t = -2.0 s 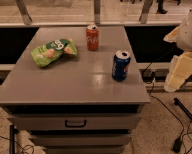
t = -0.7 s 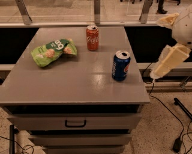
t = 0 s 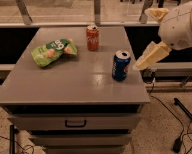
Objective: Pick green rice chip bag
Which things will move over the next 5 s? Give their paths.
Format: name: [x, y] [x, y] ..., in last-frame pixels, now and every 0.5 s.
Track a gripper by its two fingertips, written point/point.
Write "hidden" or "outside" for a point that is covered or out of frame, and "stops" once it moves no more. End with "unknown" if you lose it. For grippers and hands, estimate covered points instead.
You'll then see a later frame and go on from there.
robot gripper: [145, 11]/[134, 68] [137, 6]/[126, 62] [129, 1]/[118, 57] [115, 9]/[109, 62] [104, 18]/[100, 67] [92, 21]/[92, 69] [83, 20]/[81, 66] [76, 22]/[75, 66] [69, 23]/[68, 66] [67, 24]/[69, 65] [67, 24]/[71, 64]

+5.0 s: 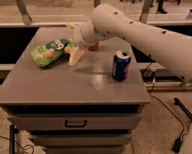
green rice chip bag: [54, 52] [54, 52] [54, 52] [52, 52] [51, 52] [50, 51] [49, 51] [50, 50] [50, 47] [48, 43] [49, 36]
robot gripper: [67, 24]/[71, 64] [64, 24]/[69, 63] [62, 23]/[68, 61] [61, 24]/[67, 60] [59, 27]/[66, 58] [60, 36]/[63, 52] [60, 38]/[62, 50] [60, 37]/[63, 46] [61, 34]/[62, 43] [60, 30]/[62, 39] [60, 23]/[62, 32]

